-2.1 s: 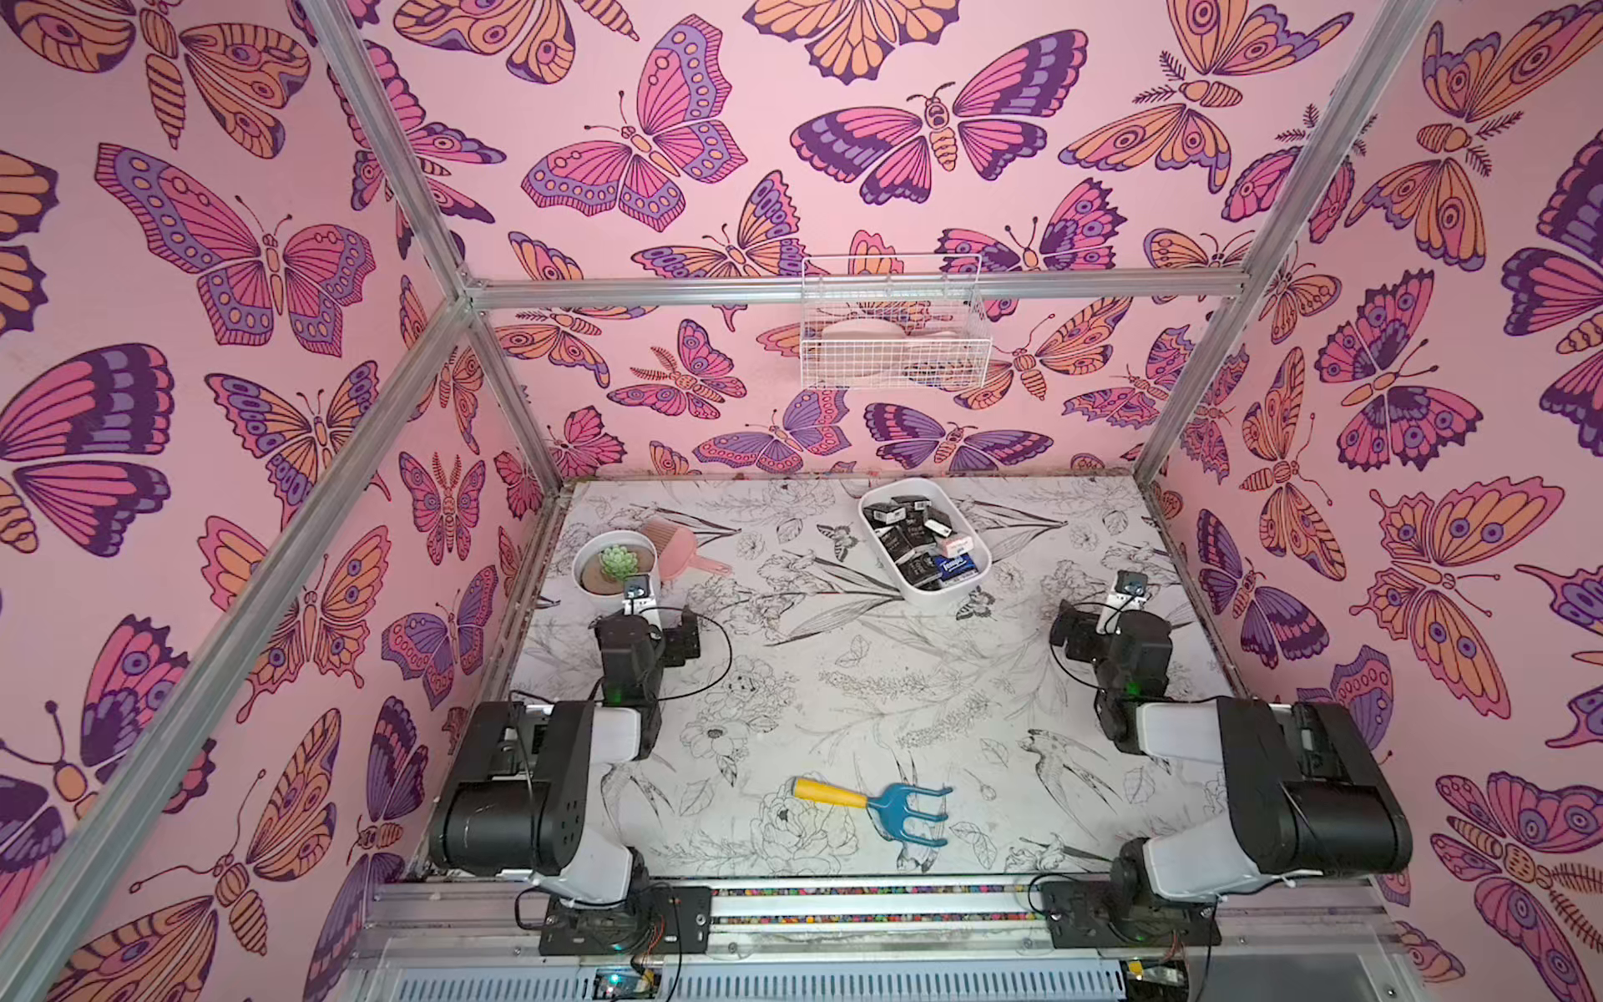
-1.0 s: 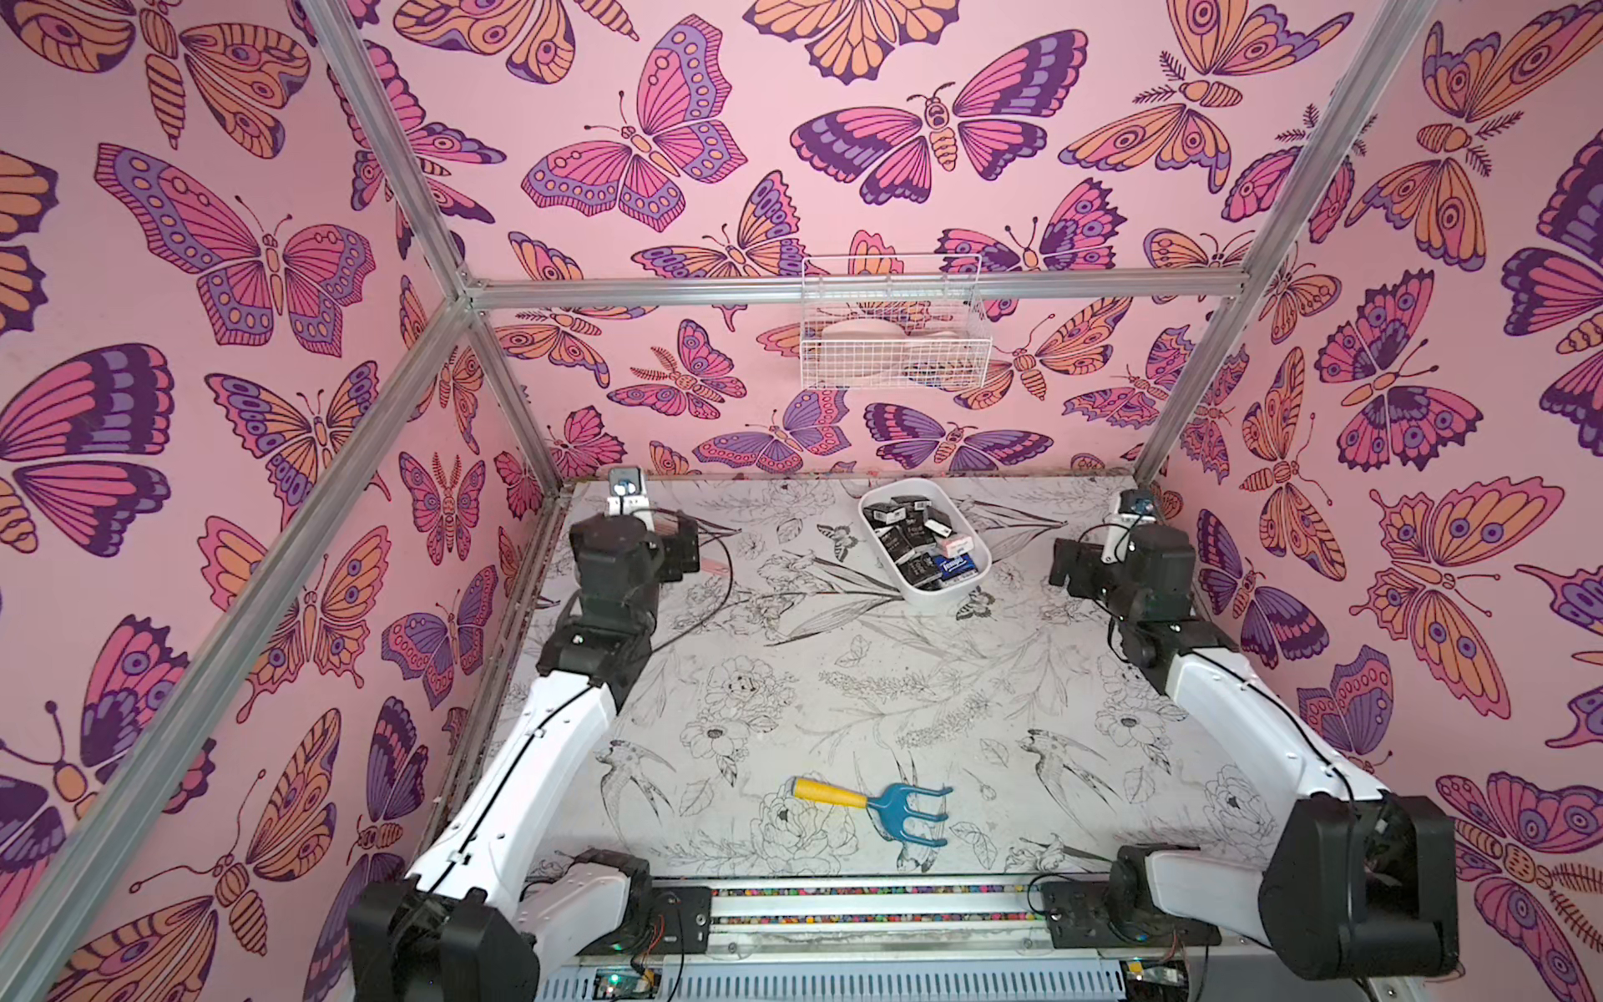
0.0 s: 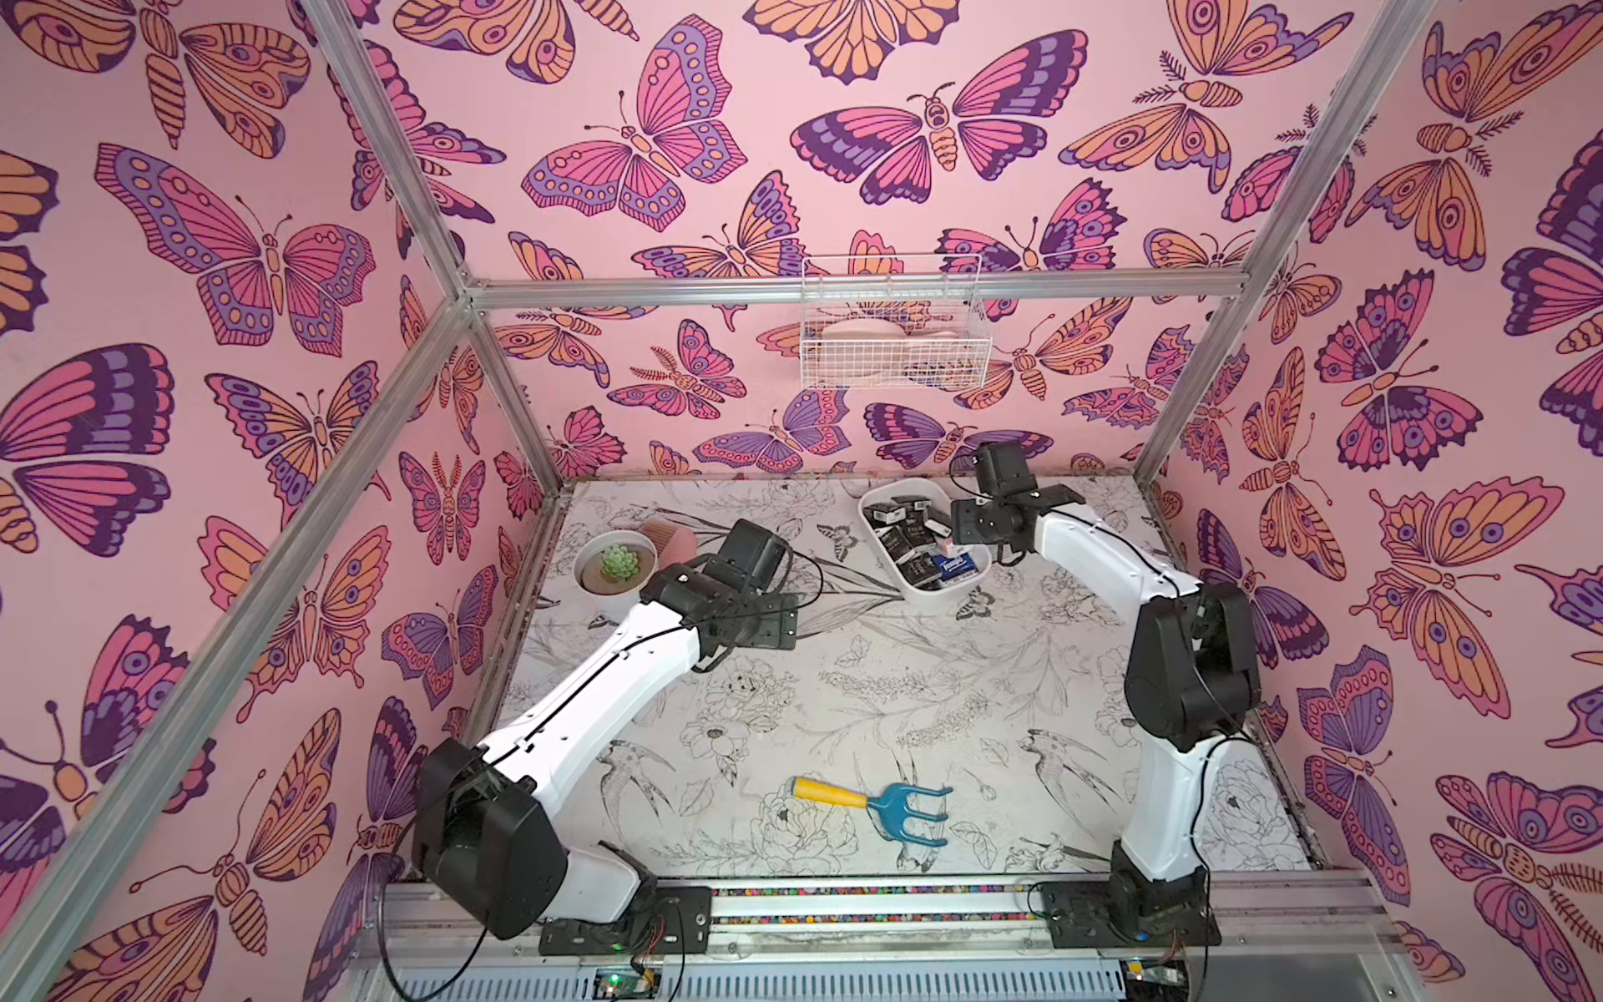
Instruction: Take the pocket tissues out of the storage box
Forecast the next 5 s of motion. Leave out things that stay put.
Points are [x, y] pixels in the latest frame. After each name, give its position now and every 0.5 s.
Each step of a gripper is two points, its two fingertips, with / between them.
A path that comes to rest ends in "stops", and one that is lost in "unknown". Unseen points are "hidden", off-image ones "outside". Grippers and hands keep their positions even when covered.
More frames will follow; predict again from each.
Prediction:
black pocket tissue pack: [924, 549] [924, 549] [924, 549] [924, 549] [924, 549] [924, 536] hidden hidden hidden [814, 654] [814, 656]
robot's left gripper: [719, 620]/[783, 624] [726, 638]/[789, 639] [729, 644]/[791, 646] [730, 646]/[791, 648] [730, 646]/[791, 648] [731, 646]/[792, 647] [700, 641]/[764, 636] [649, 651]/[713, 634] stops
robot's right gripper: [957, 524]/[999, 523] [924, 528]/[968, 524] [915, 541]/[954, 522] [919, 520]/[940, 509] [924, 527]/[941, 519] [933, 518]/[944, 513] [834, 612]/[845, 602] [813, 670]/[830, 651] [803, 658]/[836, 633] [819, 649]/[851, 640] [811, 655]/[833, 653]

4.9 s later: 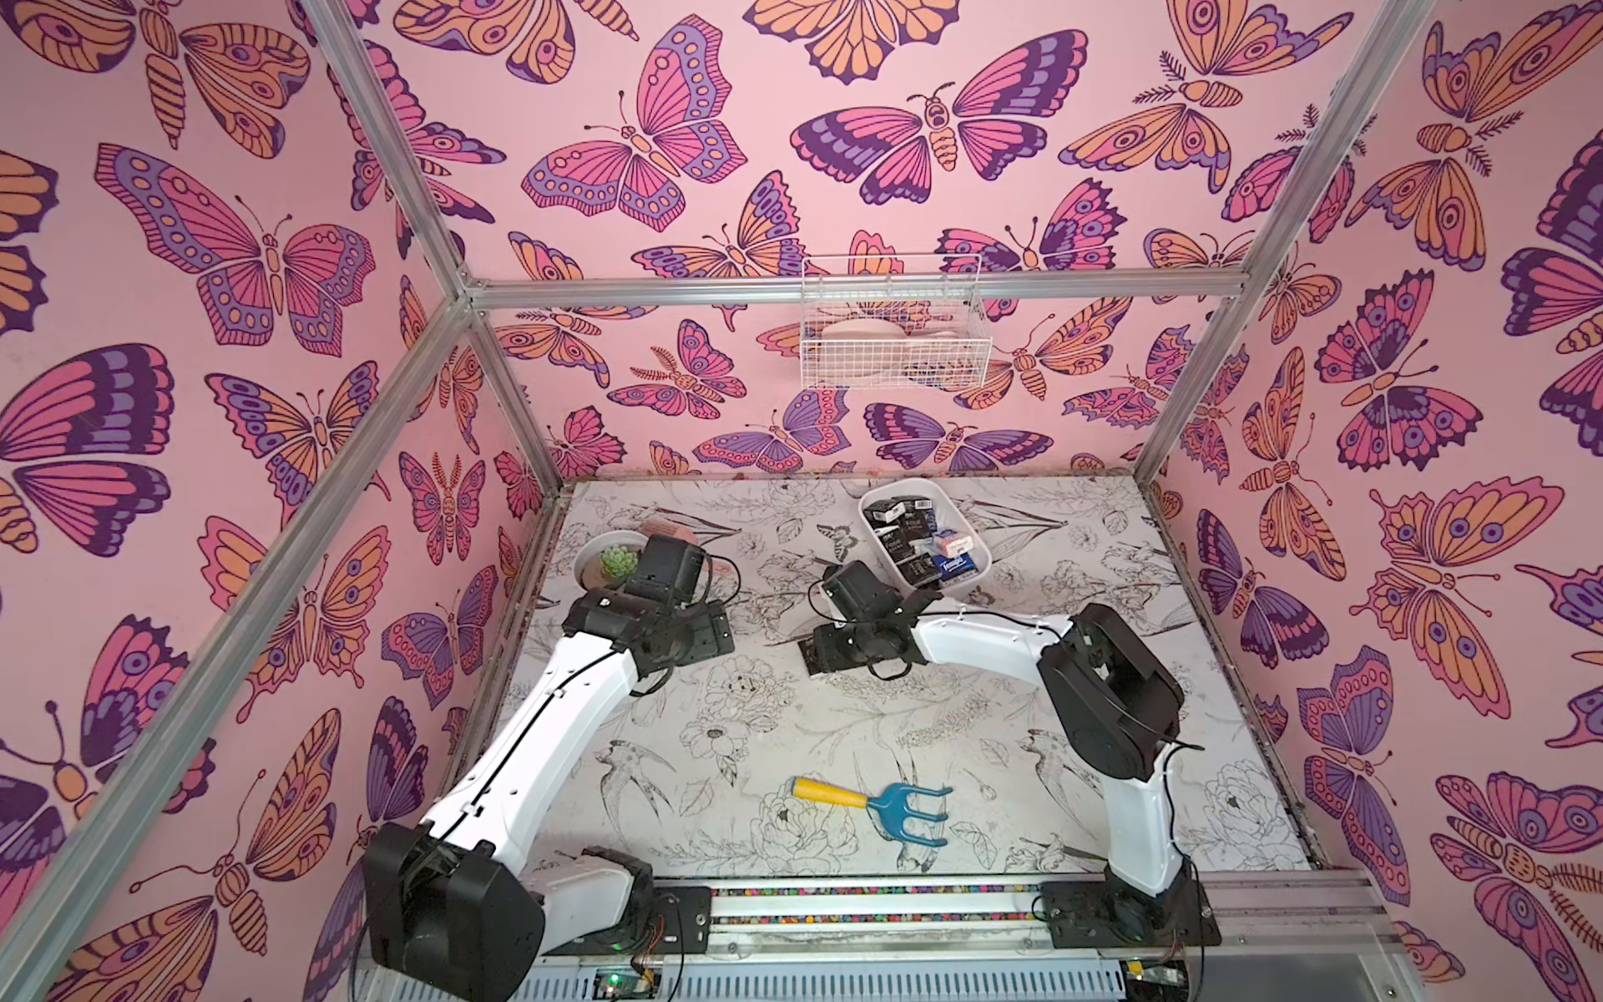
black pocket tissue pack: [899, 544] [899, 544] [899, 544] [899, 544] [899, 544] [899, 544] [899, 544] [901, 551] [883, 594] [852, 656] [843, 656]
robot's right gripper: [812, 655]/[836, 651] [815, 657]/[828, 660] [805, 663]/[829, 671] [850, 574]/[887, 577] [900, 525]/[928, 522] [890, 547]/[914, 544] [896, 551]/[902, 551] [908, 532]/[913, 532] [866, 649]/[871, 649] [857, 660]/[863, 661] [848, 663]/[854, 665]

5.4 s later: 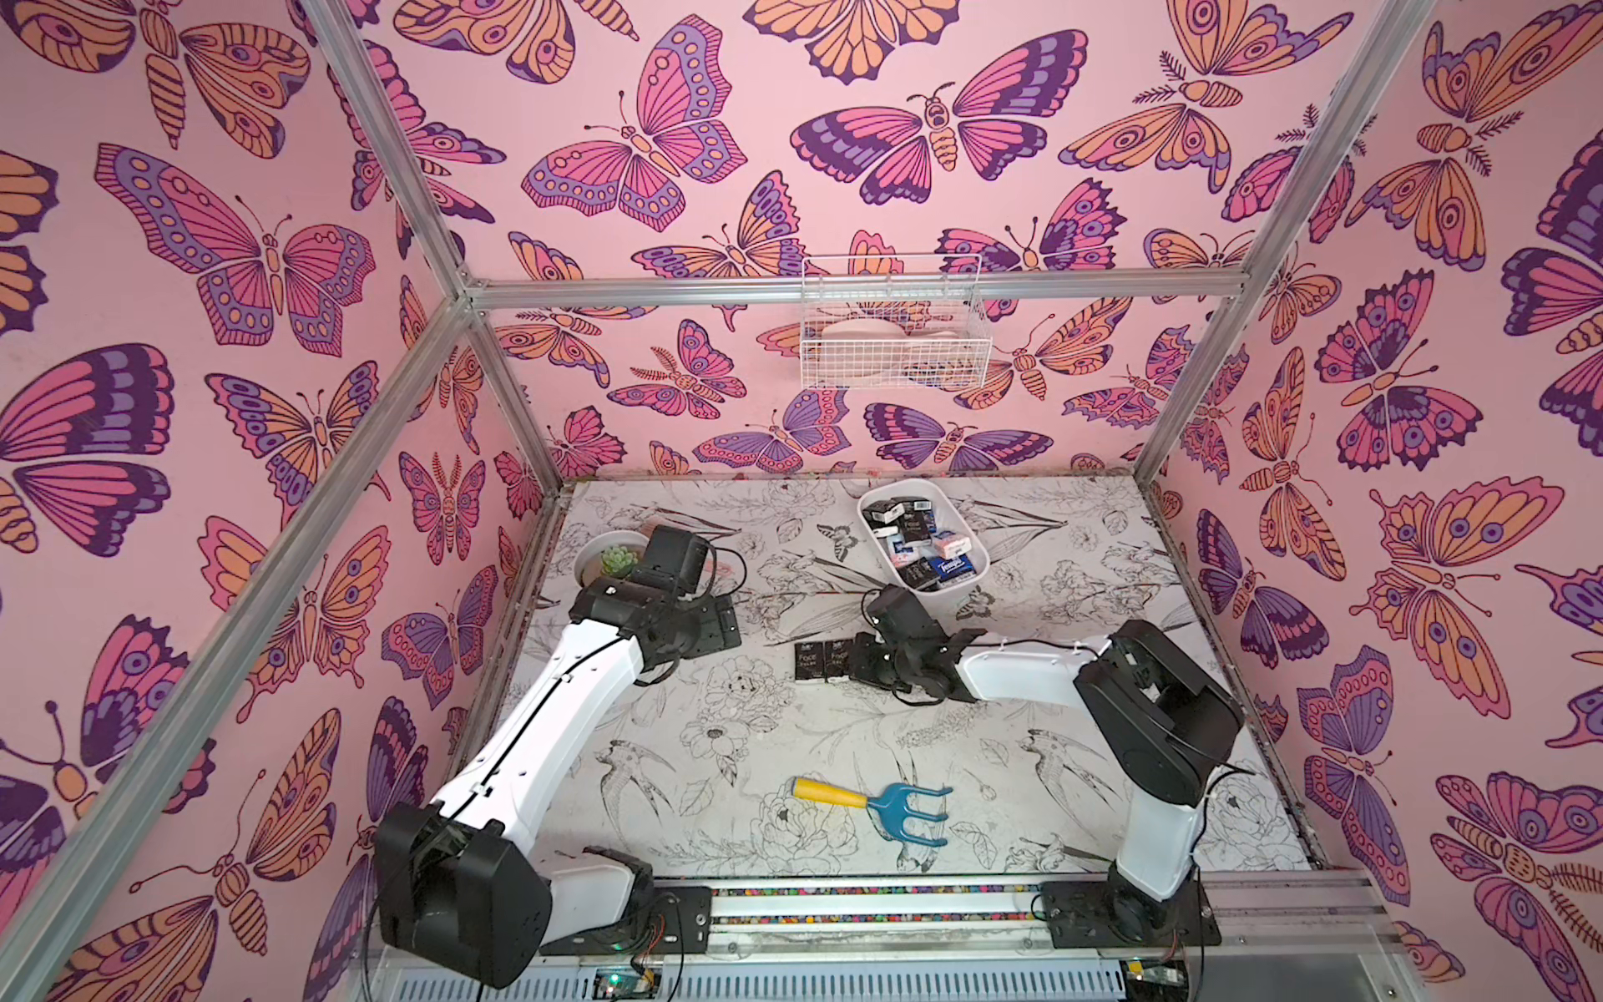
black pocket tissue pack: [917, 534] [917, 534] [917, 534] [917, 534] [919, 538] [920, 541] [921, 541] [923, 550] [918, 624] [907, 676] [903, 683]
robot's right gripper: [844, 664]/[851, 666] [838, 663]/[856, 669] [863, 614]/[897, 620] [913, 549]/[949, 545] [912, 571]/[939, 567] [923, 570]/[929, 569] [924, 564]/[924, 564] [929, 554]/[929, 554] [924, 619]/[924, 619] [911, 665]/[920, 662] [909, 671]/[936, 679]

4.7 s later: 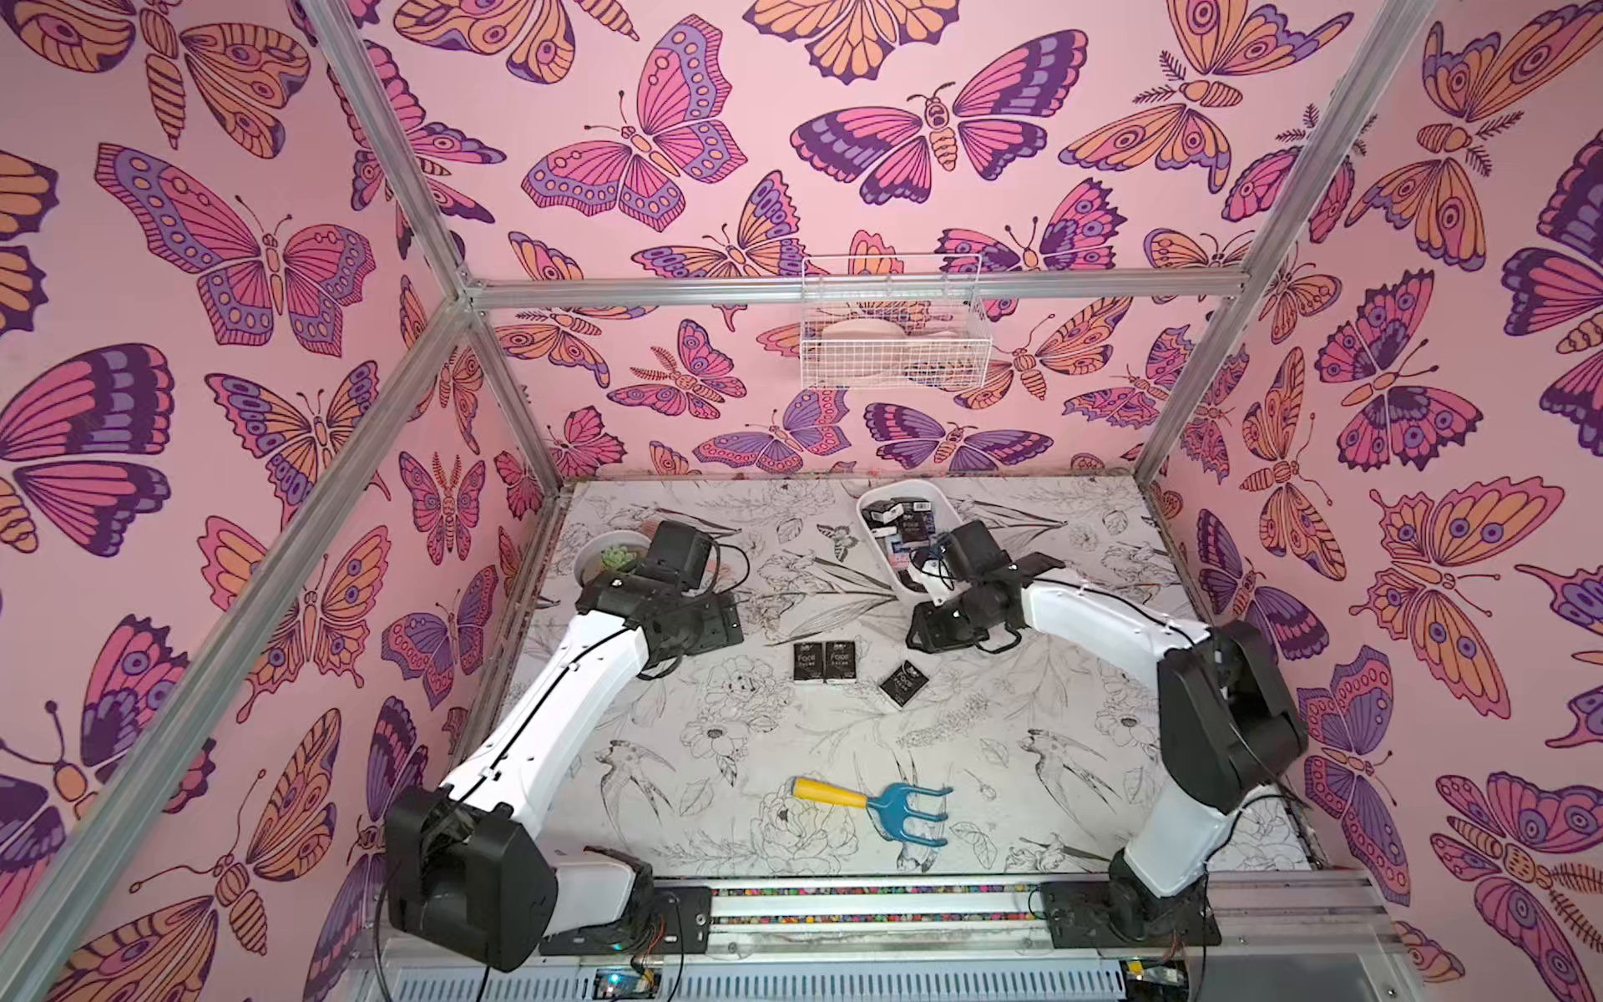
black pocket tissue pack: [904, 681] [902, 684] [902, 684] [901, 683] [896, 680] [881, 673] [874, 668] stops
robot's right gripper: [907, 645]/[921, 643] [906, 670]/[933, 683] [904, 662]/[931, 679] [902, 678]/[927, 694] [898, 682]/[910, 687] [880, 671]/[892, 671] [878, 668]/[889, 668] [872, 662]/[886, 663] [873, 639]/[901, 642] [910, 541]/[940, 549] [900, 536]/[934, 533]

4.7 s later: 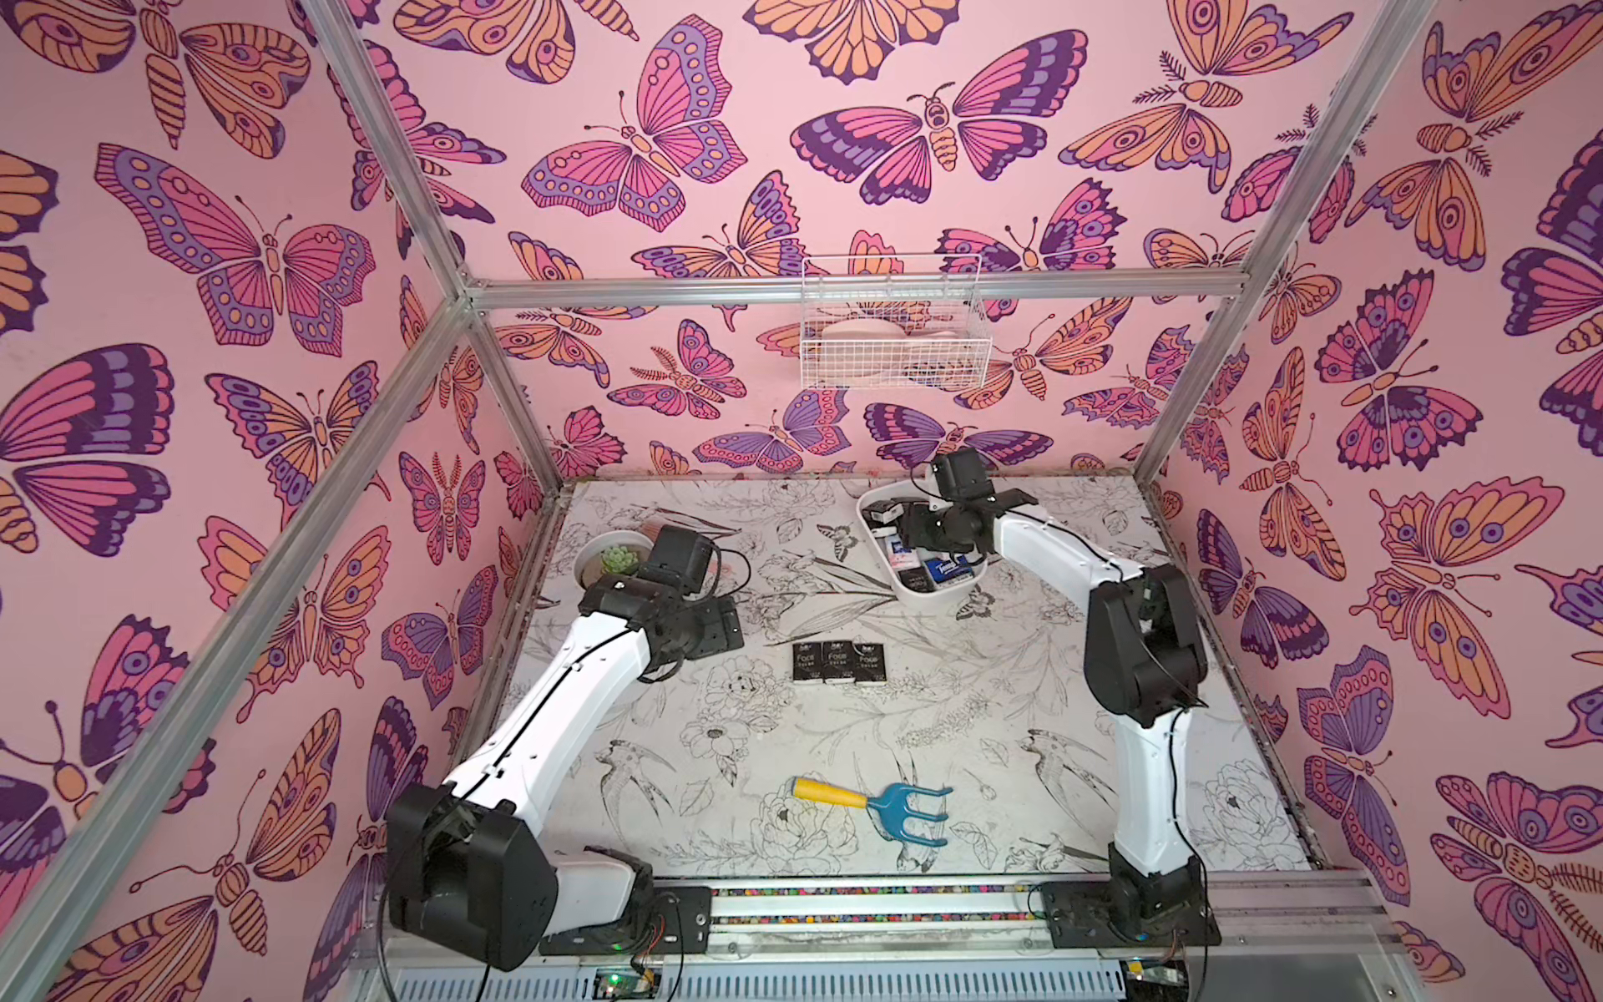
black pocket tissue pack: [914, 526] [914, 531] [914, 534] [935, 557] [941, 614] [929, 683] [925, 680] [917, 674] [902, 664] stops
robot's right gripper: [900, 532]/[932, 535] [899, 542]/[932, 538] [899, 537]/[925, 533] [911, 540]/[936, 537] [925, 649]/[952, 648] [909, 688]/[943, 689] [919, 687]/[946, 689] [916, 686]/[933, 687] [901, 674]/[917, 677] [897, 673]/[920, 678] [921, 637]/[953, 645]

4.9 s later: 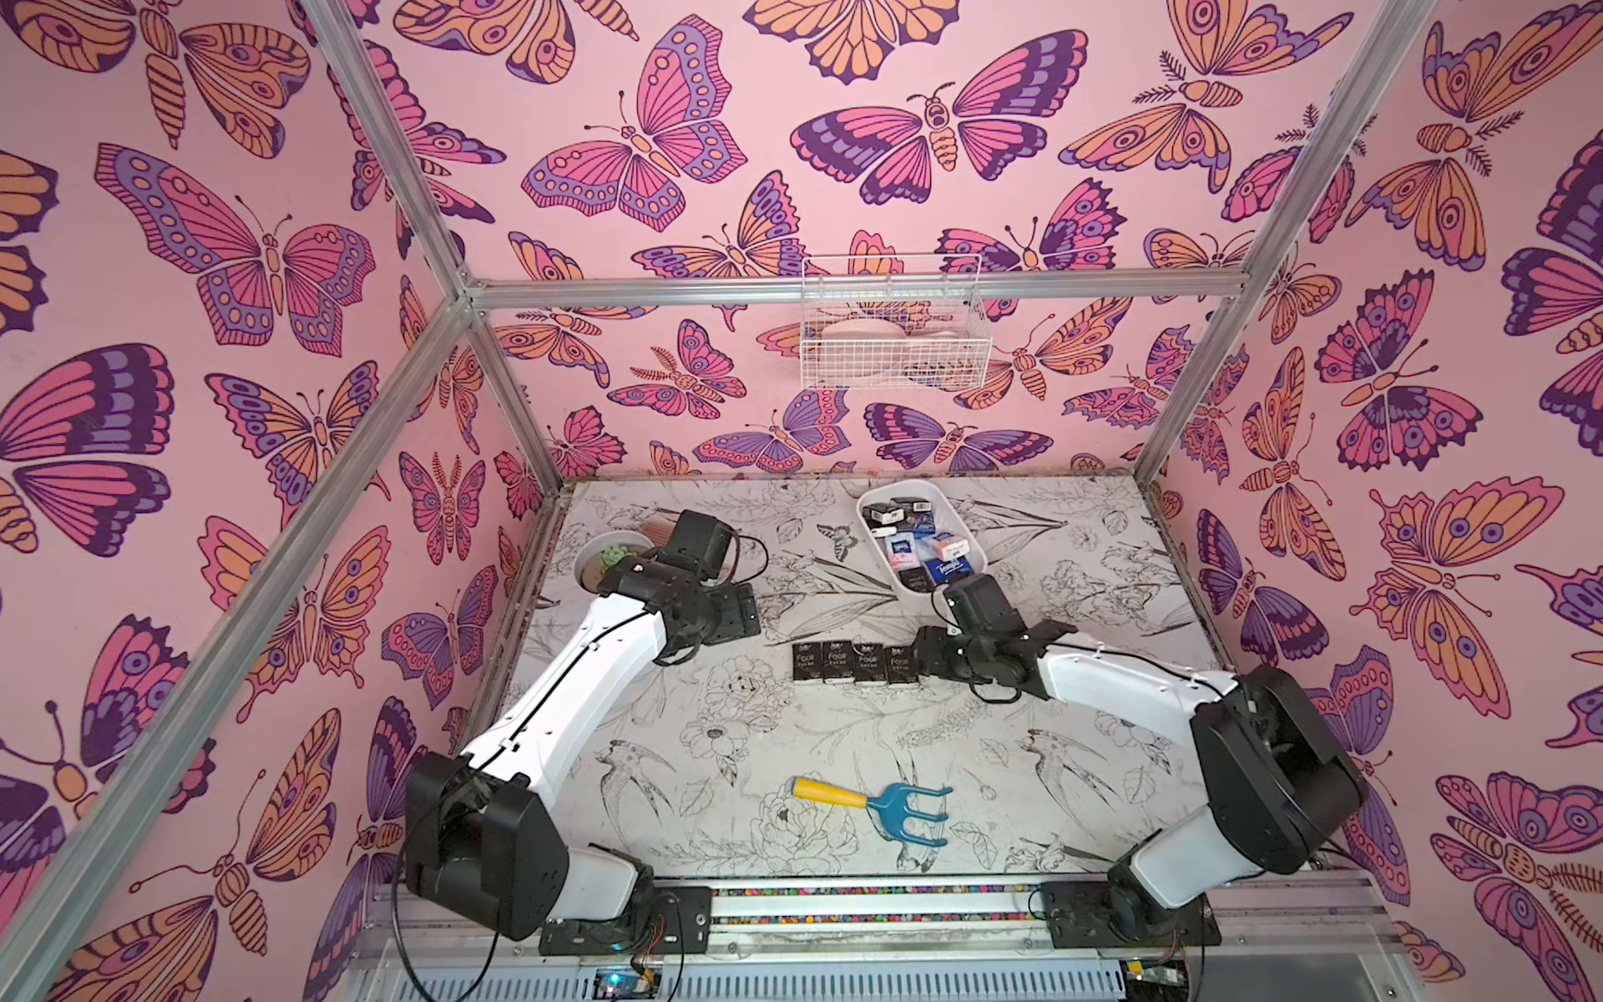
white storage box: [922, 539] [922, 539] [922, 540] [930, 545] [970, 582] [1011, 632] [1033, 667] stops
robot's left gripper: [686, 637]/[748, 621] [688, 637]/[750, 622] [685, 634]/[748, 618] [682, 633]/[745, 617] [680, 633]/[743, 616] [696, 622]/[758, 609] [712, 617]/[775, 606] stops
robot's right gripper: [908, 655]/[940, 660] [952, 579]/[985, 595] [958, 573]/[981, 588] [995, 576]/[1000, 580] [1036, 594]/[1040, 597] [1085, 683]/[1089, 687] [1101, 716]/[1120, 731] [1051, 641]/[1094, 657] [984, 632]/[1025, 637] [968, 642]/[1005, 647] [966, 639]/[1002, 642]

